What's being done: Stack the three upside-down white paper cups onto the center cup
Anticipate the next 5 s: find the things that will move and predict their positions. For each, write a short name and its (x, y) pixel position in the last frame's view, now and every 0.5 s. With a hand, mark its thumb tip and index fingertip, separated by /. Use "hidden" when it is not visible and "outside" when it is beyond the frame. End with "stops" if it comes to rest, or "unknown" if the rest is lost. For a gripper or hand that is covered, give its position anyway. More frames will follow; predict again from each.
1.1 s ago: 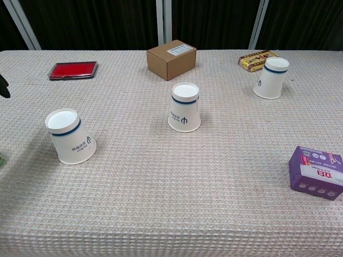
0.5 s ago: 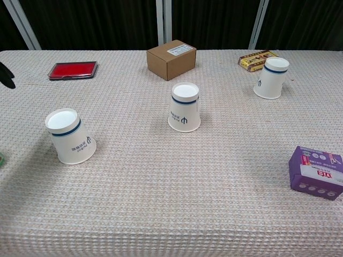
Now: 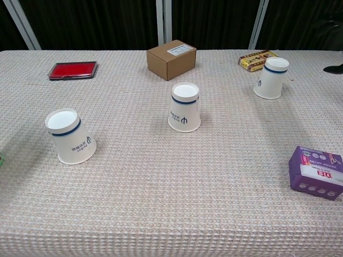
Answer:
white paper cup with blue stripe: (271, 78) (271, 78) (268, 73) (258, 60) (228, 38) (198, 66) (186, 82) (185, 102) stops
white paper cup with blue stripe: (71, 137) (71, 137) (71, 137) (71, 137) (71, 137) (71, 137) (71, 137) (71, 137) (71, 137) (72, 137) (84, 116)
left robot hand: outside outside outside outside outside outside outside outside (32, 135)/(63, 90) (50, 139)/(74, 108) (67, 119)/(87, 91)
right robot hand: (324, 70)/(315, 32) (296, 77)/(282, 46) (283, 71)/(272, 51) (270, 60)/(262, 37) (248, 39)/(242, 13) (216, 67)/(203, 37) (203, 82)/(188, 55) (226, 89)/(203, 32) (304, 46)/(316, 11) (315, 55)/(327, 22) (324, 54)/(336, 24)

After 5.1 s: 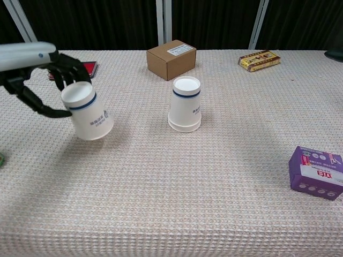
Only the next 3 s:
white paper cup with blue stripe: (87, 111) (154, 69) (177, 65) (184, 71) (189, 94) (187, 104) (187, 104)
left robot hand: (71, 114)/(89, 86) (139, 69)/(154, 39) (165, 63)/(178, 35) (175, 69)/(184, 42) (177, 91)/(189, 64) (156, 95)/(181, 59) outside

